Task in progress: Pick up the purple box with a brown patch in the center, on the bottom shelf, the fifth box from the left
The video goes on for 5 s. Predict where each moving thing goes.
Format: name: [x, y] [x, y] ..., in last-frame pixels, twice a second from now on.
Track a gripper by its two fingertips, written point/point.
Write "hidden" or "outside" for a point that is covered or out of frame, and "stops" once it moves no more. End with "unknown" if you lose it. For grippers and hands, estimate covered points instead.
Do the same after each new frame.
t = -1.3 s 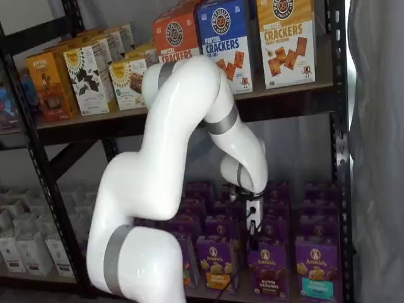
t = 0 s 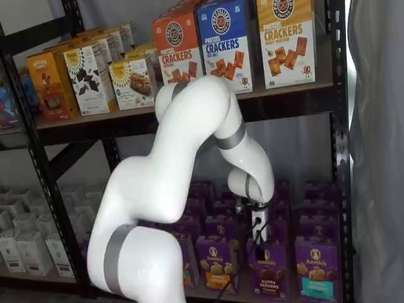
purple chocolate Bunny Grahams box: [268, 269] [268, 269] [268, 269] [268, 269] [268, 269] [268, 269] [269, 269] [269, 268] [267, 270] [259, 271] [250, 266]
gripper: [260, 257]/[262, 236] [261, 260]/[263, 239] [262, 262]/[263, 241] [263, 261]/[264, 245] [263, 260]/[264, 246] [263, 259]/[264, 248] [263, 259]/[264, 249] [263, 258]/[264, 250] [261, 259]/[262, 251] [254, 260]/[254, 252] [244, 256]/[245, 248]

